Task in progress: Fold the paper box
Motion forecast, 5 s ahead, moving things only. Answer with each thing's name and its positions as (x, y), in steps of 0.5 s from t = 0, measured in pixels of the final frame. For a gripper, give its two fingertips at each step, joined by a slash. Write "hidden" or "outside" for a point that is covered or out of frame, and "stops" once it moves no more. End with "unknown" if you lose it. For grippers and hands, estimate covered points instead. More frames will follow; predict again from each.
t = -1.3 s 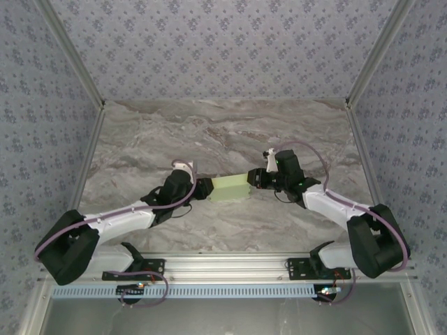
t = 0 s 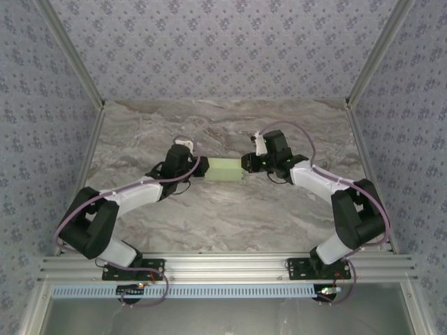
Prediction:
light green paper box: (224, 170) (223, 172) (221, 181) (221, 181) (219, 181) (223, 162) (225, 161) stops
robot's left gripper: (203, 162)/(207, 161) (200, 166)/(205, 165) (198, 175)/(204, 174) (192, 177)/(204, 175) (197, 179)/(207, 177) (201, 166)/(209, 165) (204, 164)/(213, 163) (195, 170)/(208, 168) (201, 164)/(213, 162) (206, 162)/(216, 160) (195, 159)/(211, 157)
robot's right gripper: (241, 162)/(244, 162) (239, 164)/(242, 164) (237, 173)/(241, 172) (236, 173)/(244, 173) (233, 174)/(241, 174) (235, 158)/(241, 158) (239, 168)/(246, 167) (242, 169)/(252, 168) (240, 164)/(249, 165) (239, 163)/(246, 163) (244, 156)/(257, 155)

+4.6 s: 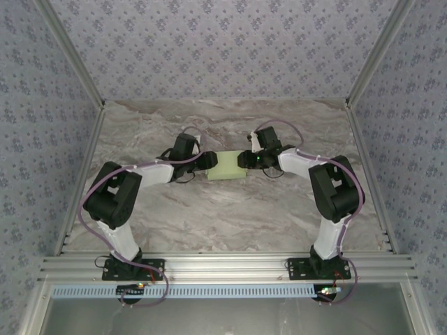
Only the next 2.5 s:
robot's left gripper: (206, 161)/(216, 159) (188, 157)/(205, 156) (122, 168)/(147, 159) (125, 168)/(149, 164) (128, 164)/(151, 162) (128, 163)/(151, 161)
robot's right gripper: (239, 162)/(246, 162) (249, 150)/(264, 148) (306, 166)/(332, 170) (306, 164)/(331, 167) (298, 164)/(322, 165) (299, 161)/(323, 162)

